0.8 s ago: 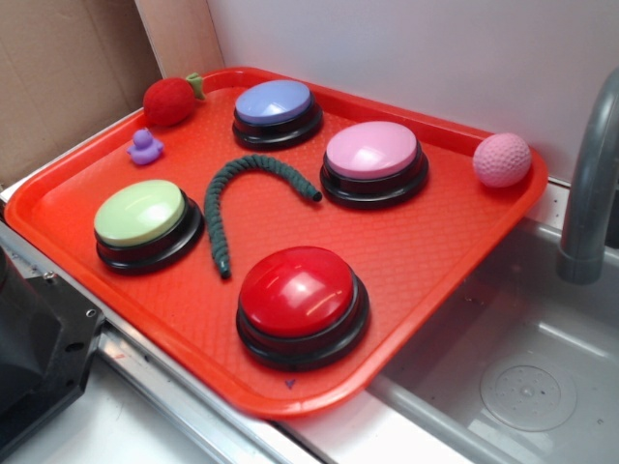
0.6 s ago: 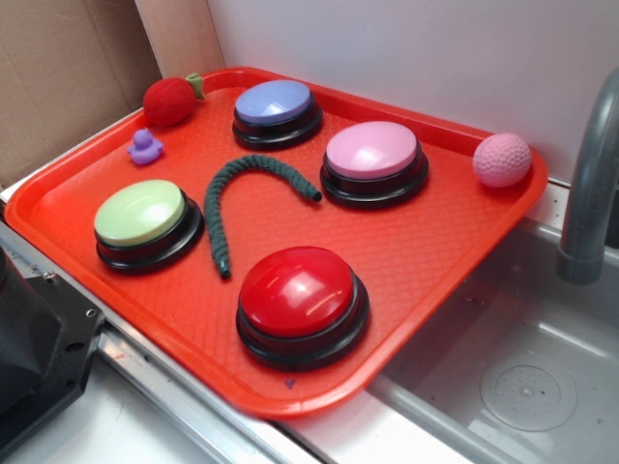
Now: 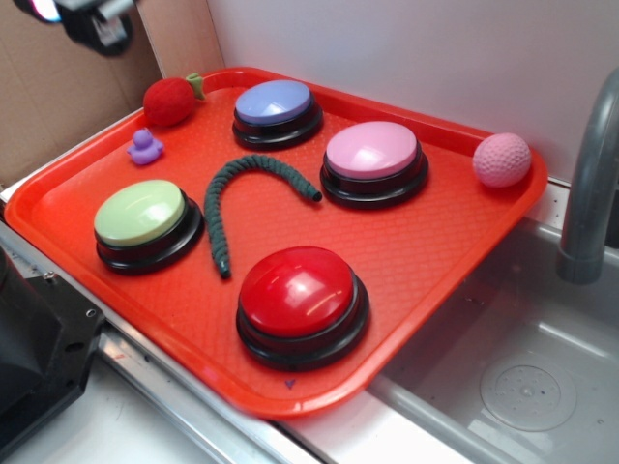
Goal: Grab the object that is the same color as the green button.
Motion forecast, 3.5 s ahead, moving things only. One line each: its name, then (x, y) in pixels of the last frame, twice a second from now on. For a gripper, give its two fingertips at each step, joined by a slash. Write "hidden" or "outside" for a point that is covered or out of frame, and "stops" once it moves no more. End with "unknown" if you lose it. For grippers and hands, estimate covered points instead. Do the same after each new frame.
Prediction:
dark green rope: (235, 175) (235, 175) (235, 174) (235, 173) (235, 172) (215, 146) (195, 100) (178, 39)
robot's right gripper: (62, 24)/(112, 48) (144, 97)/(192, 127) (197, 156)/(242, 187) (194, 163)/(237, 190) (223, 174)/(247, 183) (210, 173)/(222, 182) (184, 80)/(196, 87) outside

